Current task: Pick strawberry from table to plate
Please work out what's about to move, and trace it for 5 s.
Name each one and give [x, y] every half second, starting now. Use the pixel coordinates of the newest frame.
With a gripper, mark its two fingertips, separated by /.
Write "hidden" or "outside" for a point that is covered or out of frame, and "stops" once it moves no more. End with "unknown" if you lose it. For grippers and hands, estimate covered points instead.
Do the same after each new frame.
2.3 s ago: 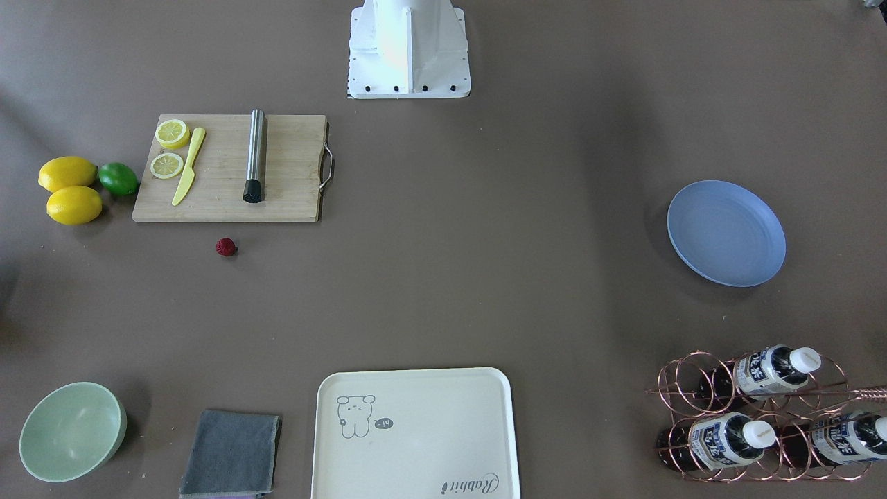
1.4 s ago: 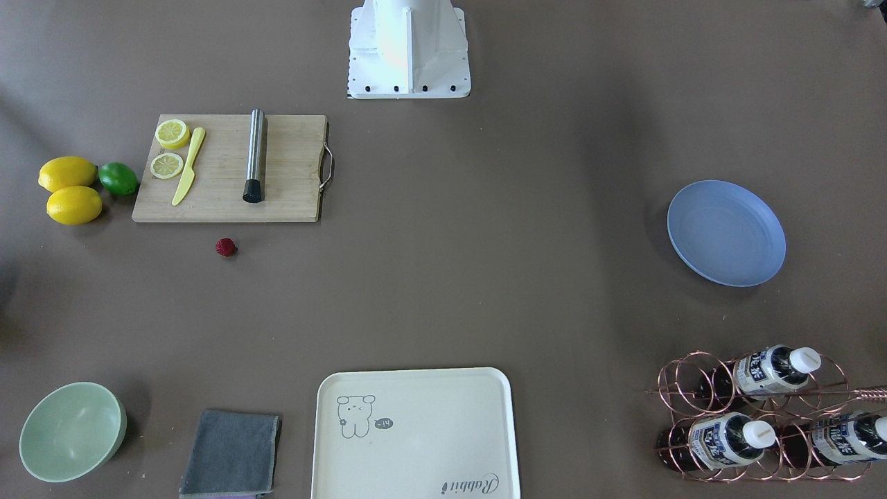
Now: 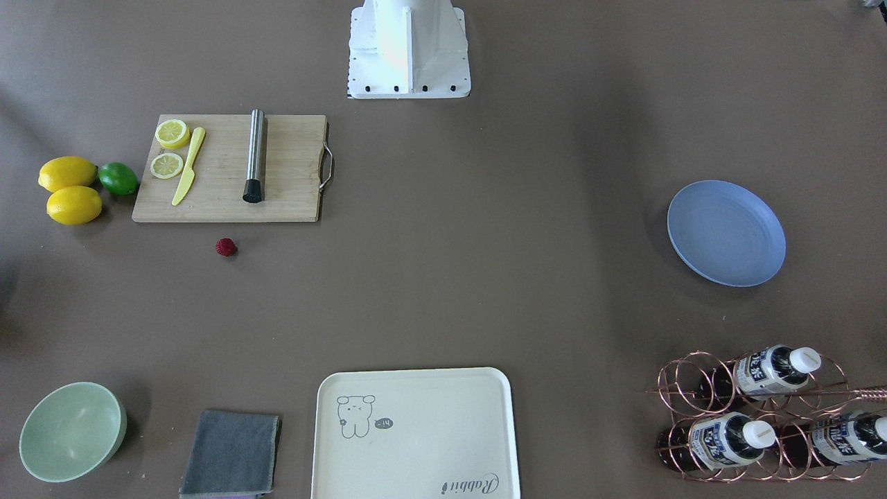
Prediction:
blue plate: [726, 233] [726, 233] [726, 233] [726, 233] [726, 233] [726, 234] [726, 238] [662, 241] [594, 238] [514, 221] [435, 204]
robot's left gripper: outside outside outside/[872, 164] [861, 213]/[818, 211] [812, 237]/[771, 237] [798, 244]/[762, 243] [773, 247]/[768, 247] [739, 245]/[737, 245] [635, 225]/[633, 225] [496, 191]/[494, 191] [447, 175]/[445, 175]
robot's right gripper: outside outside outside outside outside outside outside outside outside [38, 220]/outside [190, 240]/[138, 244]

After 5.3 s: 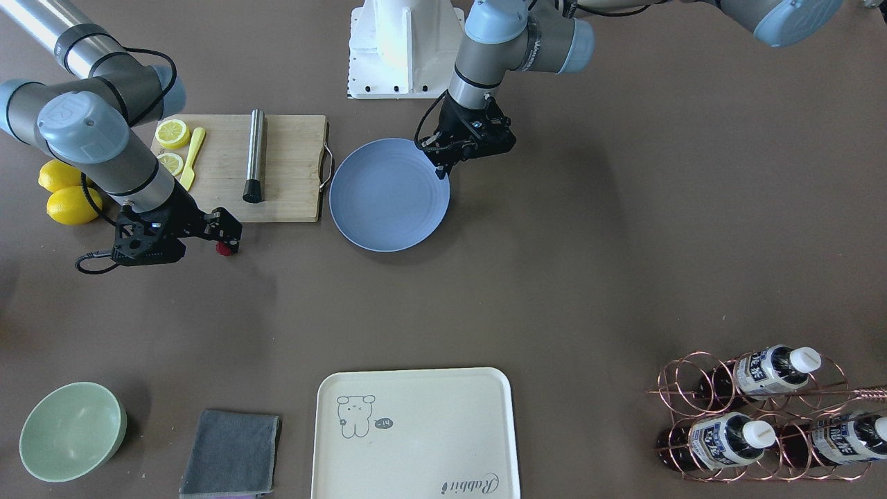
red strawberry: [226, 247] [226, 247] [229, 246] [245, 242] [305, 221] [364, 199] [392, 193] [396, 199] stops
robot's left gripper: [442, 176]/[440, 177] [449, 182]/[447, 183] [467, 182]/[442, 187] [476, 177]/[436, 185] [520, 199]/[478, 205] [627, 231]/[580, 235] [646, 233]/[599, 237] [648, 233]/[601, 237] [657, 232]/[610, 236] [749, 228]/[698, 227] [860, 210]/[805, 204]
robot's right gripper: [233, 248]/[184, 251] [247, 247]/[201, 250] [247, 246]/[215, 247] [251, 244]/[235, 246] [309, 233]/[292, 234] [390, 197]/[374, 197] [403, 198]/[388, 199] [404, 202]/[384, 202] [384, 215]/[341, 214] [199, 248]/[145, 252] outside

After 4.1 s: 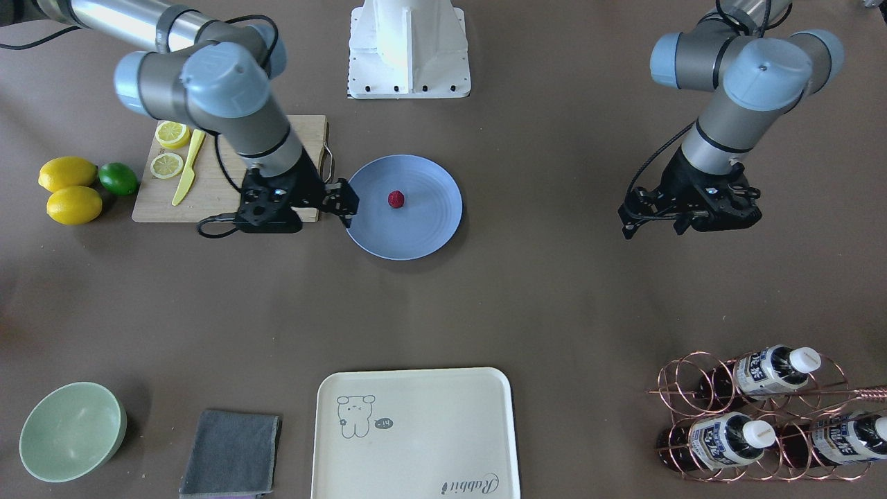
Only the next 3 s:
robot's left gripper: [672, 232]/[625, 236] [786, 225]/[733, 221] [879, 202]/[824, 196] outside/[876, 180] stops
robot's right gripper: [348, 225]/[299, 224] [132, 251]/[74, 258] outside outside outside stops

